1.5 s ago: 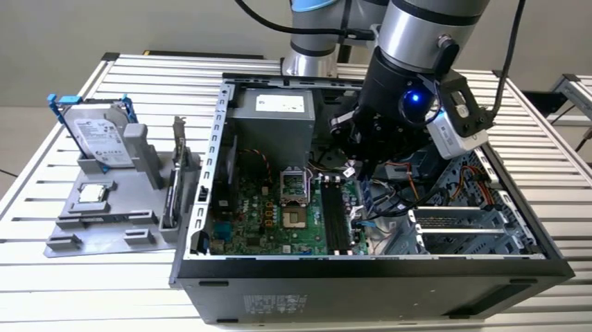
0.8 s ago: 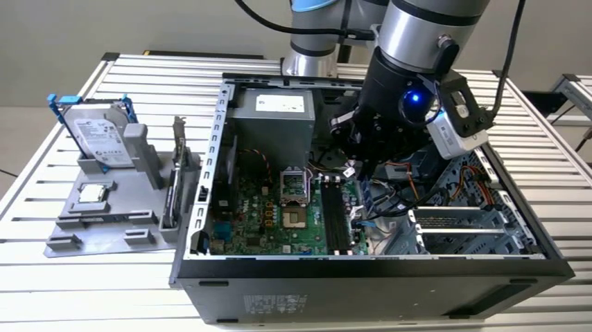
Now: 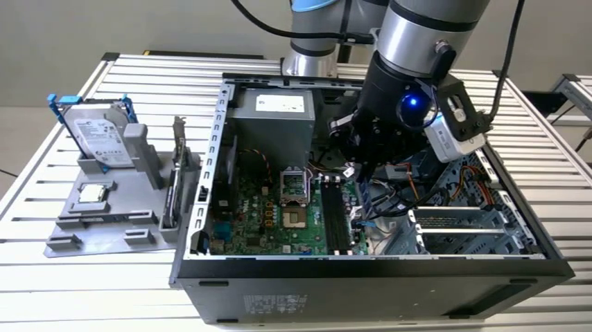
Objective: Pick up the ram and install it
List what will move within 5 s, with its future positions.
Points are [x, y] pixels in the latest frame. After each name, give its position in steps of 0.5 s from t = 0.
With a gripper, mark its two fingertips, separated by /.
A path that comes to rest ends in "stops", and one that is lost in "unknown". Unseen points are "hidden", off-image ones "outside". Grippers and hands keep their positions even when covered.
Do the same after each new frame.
RAM stick: [363, 191] [362, 193] [362, 196] [362, 198] [362, 200] [361, 203] [360, 205] [359, 207] [357, 208] stops
gripper: [362, 178]/[362, 178] [363, 180]/[363, 180] [363, 182]/[363, 182] [363, 185]/[363, 185] [361, 188]/[361, 188] [360, 191]/[360, 191] [360, 193]/[360, 193] [358, 194]/[358, 194] [357, 197]/[357, 197] [356, 200]/[356, 200] [355, 201]/[355, 201]

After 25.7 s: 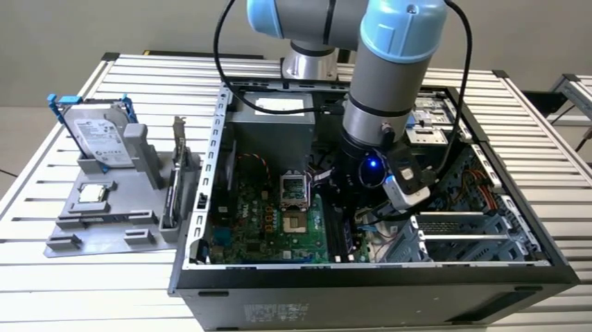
gripper: [373, 215]/[322, 214] [374, 214]/[322, 213] [377, 206]/[324, 205] [379, 202]/[325, 201] [351, 207]/[351, 207] stops

